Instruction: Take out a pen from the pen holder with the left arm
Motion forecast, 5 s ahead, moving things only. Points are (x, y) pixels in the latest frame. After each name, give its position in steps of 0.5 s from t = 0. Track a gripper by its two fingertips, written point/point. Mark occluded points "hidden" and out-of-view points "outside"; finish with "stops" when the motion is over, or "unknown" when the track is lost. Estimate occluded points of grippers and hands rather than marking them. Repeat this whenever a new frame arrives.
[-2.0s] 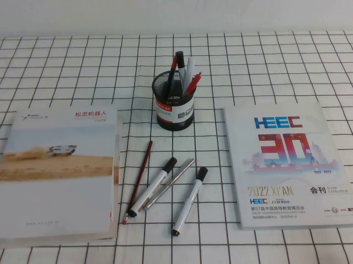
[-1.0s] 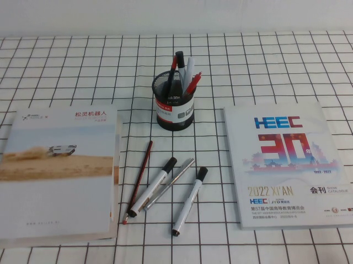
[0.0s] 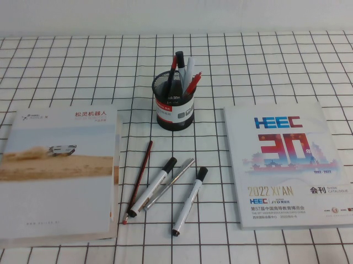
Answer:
black robot gripper: outside outside outside outside outside outside (131, 96)/(142, 99) (165, 81)/(181, 91) (189, 70)/(207, 83) (193, 69)/(210, 81) (195, 70)/(211, 81)

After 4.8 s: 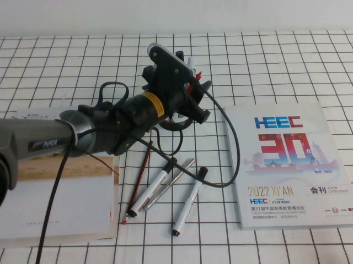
red ballpoint pen: (184, 95) (184, 95) (185, 95) (186, 88) (167, 68) (139, 67) (128, 147) (133, 170) (133, 183) stops
black robot gripper: (194, 70)/(211, 82) (195, 69)/(211, 81) (198, 71)/(209, 79) (199, 65)/(208, 70) (177, 35)/(186, 40) (145, 24)/(155, 27) (137, 114)/(144, 117) (141, 141)/(149, 144) (140, 157)/(148, 159) (137, 160)/(148, 164) (134, 154)/(152, 158)

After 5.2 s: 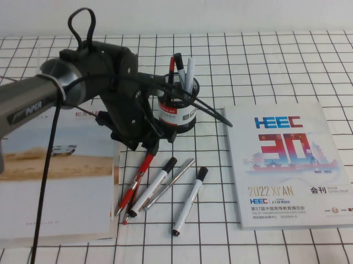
black robot gripper: (132, 148)/(154, 153) (97, 148)/(114, 153) (62, 148)/(75, 153) (32, 153)/(40, 157) (18, 176)/(27, 180) outside outside outside outside outside outside

